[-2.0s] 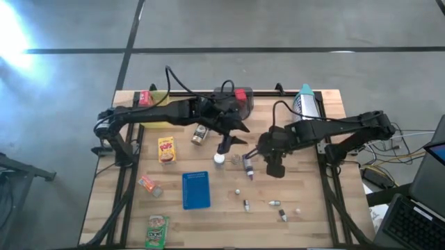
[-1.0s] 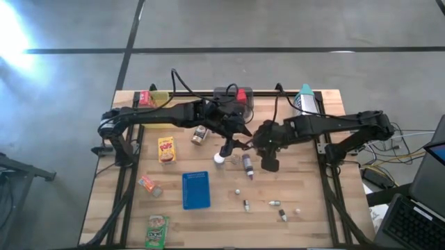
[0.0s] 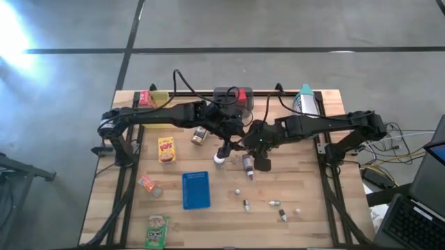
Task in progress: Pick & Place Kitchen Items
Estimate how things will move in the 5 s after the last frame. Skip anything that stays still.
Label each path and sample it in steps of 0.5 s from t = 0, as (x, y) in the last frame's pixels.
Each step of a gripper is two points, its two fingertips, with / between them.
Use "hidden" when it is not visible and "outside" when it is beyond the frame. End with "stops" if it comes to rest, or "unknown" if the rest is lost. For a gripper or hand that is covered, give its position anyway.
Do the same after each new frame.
small red bottle with white cap: (242, 144) (241, 144) (241, 144) (241, 144) (242, 144) (229, 142) (213, 143) (205, 161) (200, 177) (200, 182) (200, 182)
robot's left gripper: (247, 138)/(245, 148) (248, 138)/(245, 149) (248, 137)/(246, 147) (247, 139)/(246, 145) (244, 139)/(242, 146) (230, 137)/(228, 143) (213, 138)/(213, 144) (203, 158)/(202, 165) (201, 174)/(198, 181) stops
robot's right gripper: (248, 154)/(248, 148) (248, 154)/(248, 148) (248, 154)/(248, 148) (248, 154)/(248, 148) (249, 156)/(249, 147) (258, 157)/(258, 146) (264, 151)/(266, 143) (269, 140)/(271, 135) stops

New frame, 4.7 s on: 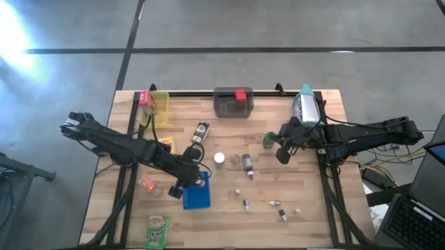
small red bottle with white cap: (200, 183) (200, 181) (200, 182) (199, 190) (201, 195) (202, 199) stops
robot's left gripper: (201, 177)/(198, 183) (200, 176)/(197, 183) (200, 177)/(197, 183) (201, 186)/(198, 192) (202, 192)/(199, 198) (204, 195)/(200, 201) (203, 196)/(199, 201) (204, 197)/(200, 202) (205, 196)/(200, 202) (205, 194)/(198, 203) (202, 191)/(195, 200)

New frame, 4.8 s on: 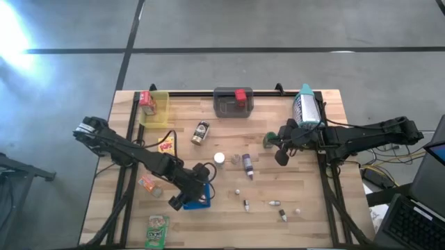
robot's left gripper: (203, 192)/(196, 201) (202, 187)/(195, 197) (203, 179)/(197, 189) (202, 160)/(198, 171) (195, 138)/(194, 150) (178, 126)/(180, 138) (174, 135)/(173, 147) (158, 146)/(156, 157) (154, 156)/(150, 167) (146, 166)/(142, 175) (143, 166)/(139, 176)
robot's right gripper: (268, 140)/(268, 140) (268, 140)/(268, 140) (268, 140)/(268, 140) (266, 138)/(266, 138) (265, 135)/(265, 135) (265, 135)/(265, 135) (265, 135)/(265, 135) (263, 129)/(263, 129) stops

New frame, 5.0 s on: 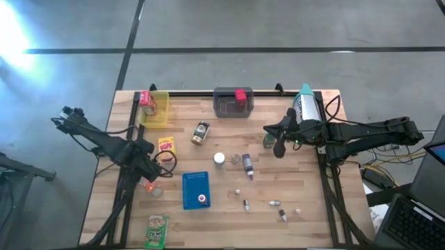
robot's left gripper: (143, 166)/(139, 176) (148, 169)/(142, 180) (149, 173)/(143, 184) (148, 173)/(143, 184) (148, 173)/(144, 183) (151, 172)/(149, 183) (153, 173)/(149, 184) (145, 179)/(141, 189) (148, 175)/(138, 183) (153, 171)/(144, 180) (153, 170)/(146, 179)
robot's right gripper: (263, 127)/(263, 127) (263, 126)/(263, 126) (283, 119)/(283, 119) (287, 110)/(287, 110) stops

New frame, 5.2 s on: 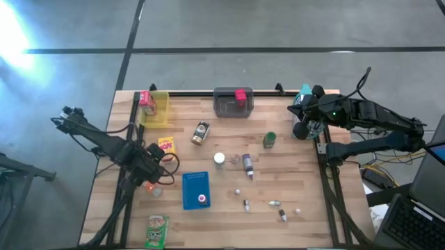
orange carton: (149, 186) (149, 186) (149, 186) (149, 186) (149, 186) (149, 186) (149, 186) (150, 186) (151, 186) (152, 185) (161, 181)
robot's left gripper: (153, 170)/(146, 179) (151, 171)/(141, 184) (151, 172)/(140, 186) (151, 175)/(139, 189) (152, 175)/(142, 189) (154, 176)/(143, 189) (154, 176)/(143, 189) (154, 177)/(144, 188) (154, 179)/(146, 188) (153, 180)/(148, 187) (158, 181)/(154, 189)

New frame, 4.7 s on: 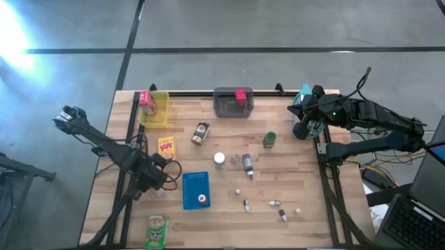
orange carton: (154, 186) (165, 177) (170, 174) (175, 172) (180, 166) (181, 149) hidden hidden (152, 106) stops
robot's left gripper: (155, 181)/(149, 188) (164, 172)/(163, 181) (169, 167)/(171, 175) (170, 166)/(172, 174) (175, 160)/(177, 169) (178, 145)/(182, 153) (163, 119)/(170, 123) (152, 104)/(160, 107) (151, 103)/(159, 105) (152, 100)/(160, 101) (155, 101)/(162, 102)

